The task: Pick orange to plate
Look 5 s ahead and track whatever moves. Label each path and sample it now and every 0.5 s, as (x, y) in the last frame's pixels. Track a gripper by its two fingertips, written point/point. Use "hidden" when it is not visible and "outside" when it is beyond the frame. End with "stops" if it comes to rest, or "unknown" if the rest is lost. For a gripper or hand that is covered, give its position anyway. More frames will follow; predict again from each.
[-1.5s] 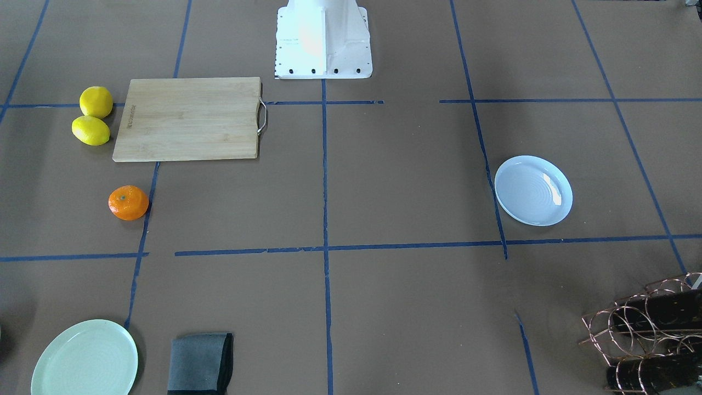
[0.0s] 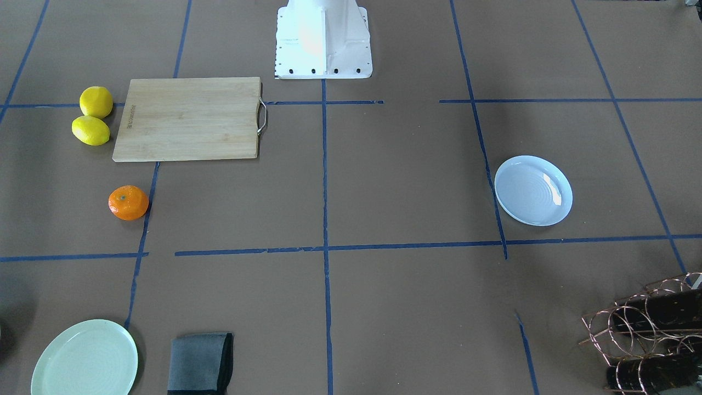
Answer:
light blue plate: (533, 191) (533, 191) (533, 191) (533, 191) (533, 191) (532, 191) (510, 197) (469, 208) (428, 219) (358, 211) (331, 207)
robot's left gripper: outside outside (700, 168)/(656, 154) (639, 178)/(602, 172) (588, 185)/(563, 185) (569, 191)/(551, 191) (559, 192)/(557, 192) (536, 192)/(535, 192) (469, 216)/(468, 216) (380, 207)/(380, 207) (366, 202)/(364, 202)

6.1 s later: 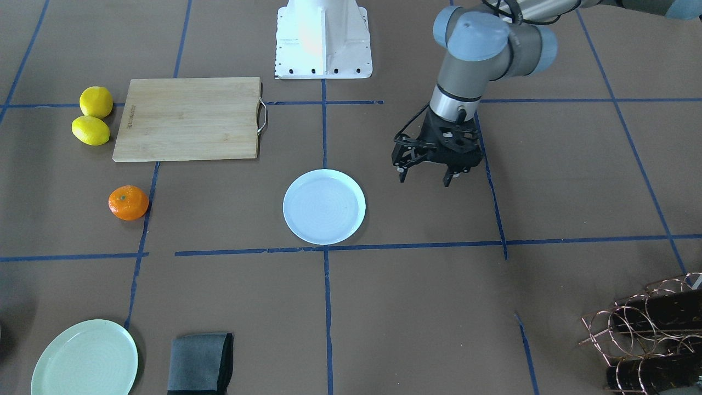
orange: (128, 203) (128, 203) (128, 203) (128, 203) (128, 203) (128, 203) (128, 203) (127, 204) (127, 204) (196, 205) (267, 207)
robot's left gripper: (443, 185)/(402, 181) (610, 187)/(560, 178) outside outside stops
robot's right gripper: outside outside outside outside (70, 182)/(21, 196) (129, 190)/(85, 200) (142, 198)/(99, 208) (147, 204)/(105, 214) (148, 209)/(109, 217) (176, 210)/(143, 219) (285, 214)/(252, 218)

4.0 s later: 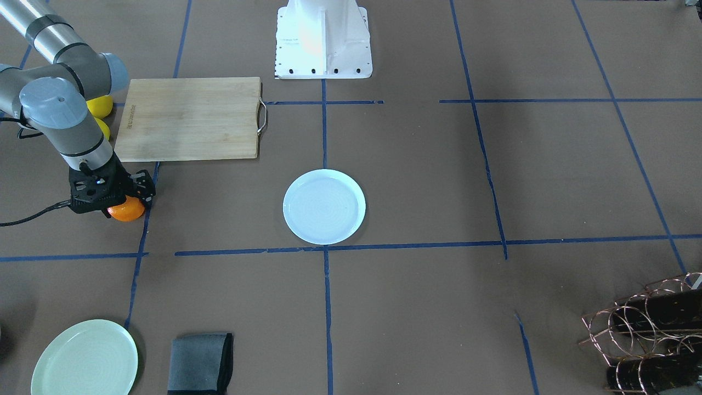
orange: (126, 204) (195, 205) (265, 207) (314, 208) (325, 204) stops
robot's right gripper: (148, 209)/(109, 217) (175, 210)/(142, 219) (283, 214)/(250, 218) (341, 218)/(309, 219) (342, 214)/(309, 215) (341, 216)/(301, 218) (259, 222)/(209, 232) (65, 229)/(3, 254) outside outside outside

